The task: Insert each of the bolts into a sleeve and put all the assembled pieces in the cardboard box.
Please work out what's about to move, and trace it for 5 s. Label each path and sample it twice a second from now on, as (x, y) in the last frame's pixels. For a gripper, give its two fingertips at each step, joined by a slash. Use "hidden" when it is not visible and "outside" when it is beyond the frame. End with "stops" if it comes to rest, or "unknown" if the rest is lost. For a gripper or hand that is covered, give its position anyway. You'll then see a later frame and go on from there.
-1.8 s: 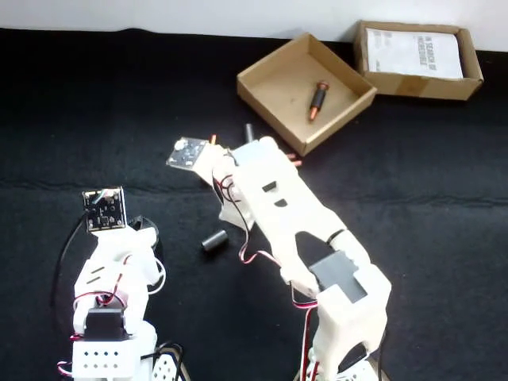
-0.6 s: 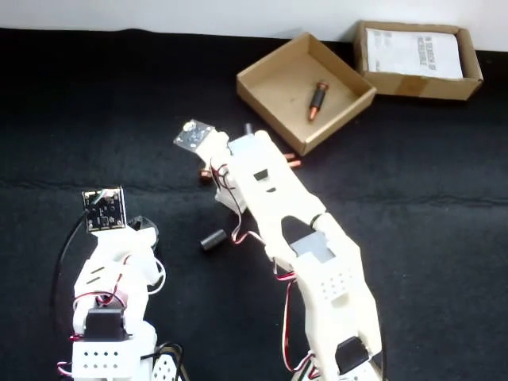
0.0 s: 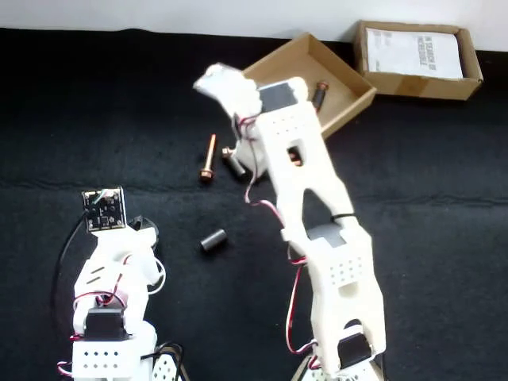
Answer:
left gripper: (136, 217)/(143, 217) (140, 215)/(146, 216) (157, 196)/(164, 196) (188, 179)/(199, 176) (218, 161)/(234, 156) (242, 151)/(262, 143) (243, 163)/(264, 151) (242, 165)/(264, 153) (243, 169)/(264, 157) (245, 173)/(265, 160) (246, 167)/(264, 154)
right gripper: (254, 142)/(265, 133) (338, 96)/(352, 93) (402, 176)/(422, 176) (408, 199)/(428, 201) (414, 223)/(433, 225) (418, 241)/(437, 245) (416, 243)/(435, 246) (414, 245)/(433, 248) stops

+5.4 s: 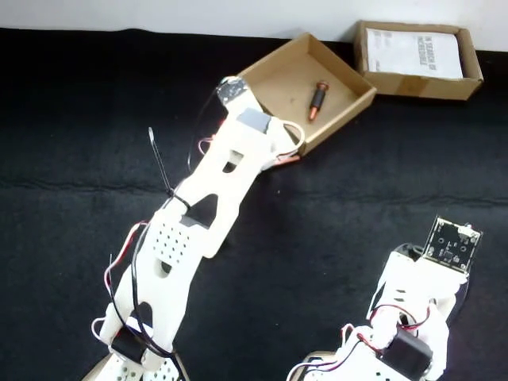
black sleeve: (414, 254) (413, 254) (410, 255) (407, 256) (405, 258) (400, 259) (399, 259) (399, 259) (396, 258) (380, 249) (351, 230)
copper bolt: (275, 164) (274, 163) (273, 163) (266, 153) (255, 137) (250, 130) (249, 132) (247, 138) (246, 148) (252, 167) (255, 145)
copper bolt: (268, 157) (267, 157) hidden hidden hidden (245, 123) (245, 121) (245, 121) (245, 121) (245, 121) hidden
left gripper: (245, 168)/(264, 155) (243, 168)/(261, 155) (243, 171)/(259, 158) (236, 164)/(252, 150) (224, 148)/(240, 133) (219, 141)/(234, 126) (215, 139)/(228, 120) (219, 137)/(228, 124) (227, 140)/(233, 134) (241, 151)/(248, 148) (249, 123)/(258, 122)
right gripper: (403, 245)/(422, 248) (402, 245)/(421, 248) (399, 247)/(418, 249) (397, 249)/(416, 250) (395, 250)/(413, 252) (390, 251)/(408, 252) (389, 252)/(407, 252) (389, 252)/(407, 252) (385, 251)/(404, 251) (369, 243)/(389, 243) (340, 222)/(361, 223)

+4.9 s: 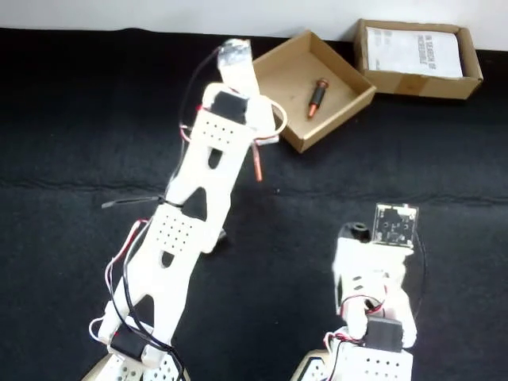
black sleeve: (359, 233) (322, 215) (297, 204) (291, 205) (285, 207) stops
copper bolt: (256, 153) (250, 114) (250, 86) (266, 81) (256, 122) (267, 148) (276, 144) (276, 135) (280, 151) (281, 165) (281, 183)
left gripper: (249, 132)/(258, 130) (245, 91)/(255, 91) (243, 65)/(257, 67) (256, 59)/(278, 68) (252, 90)/(270, 95) (261, 127)/(278, 132) (267, 135)/(284, 142) (268, 128)/(285, 135) (271, 145)/(288, 152) (271, 162)/(288, 168) (271, 178)/(292, 187)
right gripper: (348, 226)/(368, 227) (311, 207)/(331, 207) (286, 196)/(307, 193) (280, 198)/(300, 194) (273, 201)/(294, 196) stops

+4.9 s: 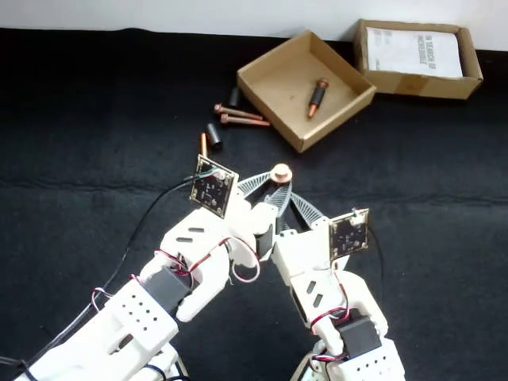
black sleeve: (283, 206) (283, 207) (284, 213) (303, 176) hidden hidden hidden hidden hidden (276, 85) (273, 88)
copper bolt: (281, 179) (283, 199) (284, 208) (303, 171) (312, 136) (313, 103) (311, 77) (299, 79) (287, 81) (278, 83) (275, 86)
copper bolt with black sleeve: (317, 98) (317, 98) (317, 98) (317, 98) hidden hidden hidden hidden hidden (339, 102) (333, 102)
left gripper: (271, 175)/(288, 183) (271, 190)/(309, 203) (258, 190)/(276, 199) (189, 175)/(200, 178) (158, 178)/(165, 180) (151, 194)/(158, 196) (146, 206)/(153, 209) stops
right gripper: (273, 200)/(293, 195) (273, 202)/(293, 198) (274, 208)/(294, 204) (292, 171)/(315, 168) (301, 135)/(323, 133) (303, 101)/(324, 99) (300, 74)/(319, 73) (275, 82)/(295, 79) (249, 89)/(271, 86) (226, 90)/(250, 87) (205, 85)/(231, 80)

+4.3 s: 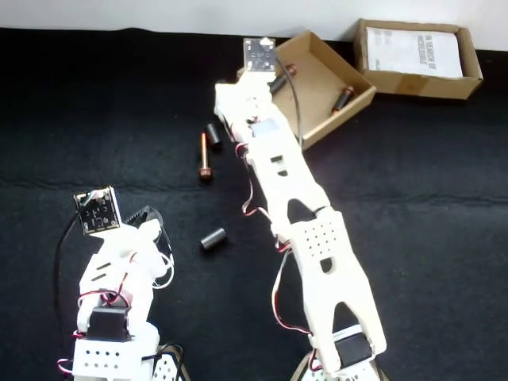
black sleeve: (278, 84) (274, 87) (271, 90) (268, 92) (268, 92) (268, 92) (268, 92) (270, 90) hidden hidden (269, 92)
black sleeve: (214, 136) hidden hidden hidden hidden hidden (215, 144) stops
copper bolt: (279, 83) (276, 85) (273, 87) (271, 89) (271, 89) (271, 89) (271, 89) (271, 88) hidden hidden (271, 89)
copper bolt: hidden hidden hidden (245, 131) (245, 131) (245, 133) hidden (250, 152) stops
copper bolt: hidden hidden hidden hidden (239, 122) hidden hidden (248, 142) stops
copper bolt with black sleeve: (341, 102) (336, 102) (330, 102) (325, 102) (322, 101) (323, 102) (323, 102) (323, 102) hidden hidden (323, 102)
left gripper: (146, 207)/(153, 210) (145, 207)/(152, 210) (143, 207)/(150, 210) (142, 207)/(149, 210) (142, 207)/(149, 210) (142, 207)/(149, 210) (142, 207)/(149, 210) (142, 207)/(149, 210) (142, 207)/(149, 210) (137, 207)/(144, 209) (133, 207)/(140, 209)
right gripper: (234, 93)/(257, 90) (213, 87)/(239, 83) (193, 81)/(220, 76) (177, 78)/(206, 72) (182, 87)/(210, 82) (201, 100)/(228, 91) (214, 99)/(237, 95) (234, 98)/(246, 95) (261, 77)/(272, 74) (244, 88)/(259, 82) (220, 103)/(238, 92)

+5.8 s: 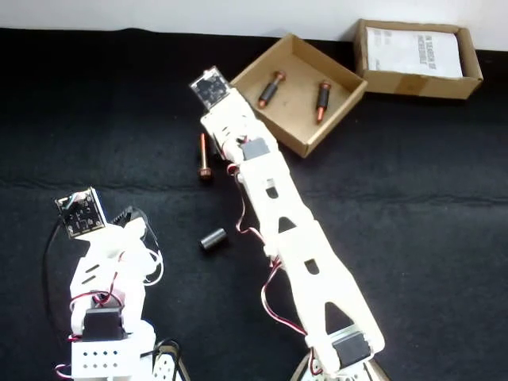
black sleeve: hidden hidden hidden hidden hidden hidden hidden hidden (328, 206) (334, 233) hidden
left gripper: (129, 208)/(136, 209) (129, 208)/(136, 209) (129, 208)/(136, 209) (129, 208)/(136, 209) (129, 208)/(136, 209) (129, 208)/(136, 209) (129, 208)/(136, 209) (141, 215)/(148, 216) (147, 219)/(166, 218) (137, 194)/(165, 194) (166, 182)/(193, 184)
right gripper: (213, 108)/(230, 98) (217, 114)/(233, 103) (215, 106)/(231, 96) (218, 110)/(229, 102) (222, 109)/(233, 101) (232, 95)/(243, 87) (243, 81)/(254, 74) (296, 63)/(310, 58) (326, 143)/(340, 140) (329, 227)/(344, 224) (345, 233)/(359, 231)

